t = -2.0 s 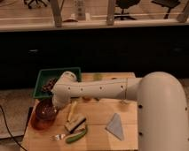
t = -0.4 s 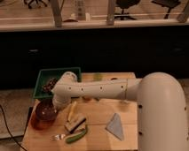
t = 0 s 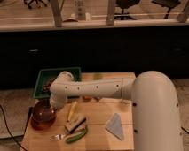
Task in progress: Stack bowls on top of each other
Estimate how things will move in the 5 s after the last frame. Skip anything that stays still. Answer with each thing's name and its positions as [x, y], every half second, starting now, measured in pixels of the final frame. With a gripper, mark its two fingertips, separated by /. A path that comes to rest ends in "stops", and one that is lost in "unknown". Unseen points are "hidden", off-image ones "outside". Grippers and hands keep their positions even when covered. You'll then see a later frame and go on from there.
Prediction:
dark purple bowl: [44, 111] [41, 114] [38, 116] [38, 117] [42, 119] stops
robot's right gripper: [57, 113]/[54, 113] [54, 114]/[51, 115] [52, 116]/[47, 117] [57, 116]/[39, 120] [59, 115]/[37, 121] [59, 114]/[37, 119] [59, 113]/[38, 118] stops

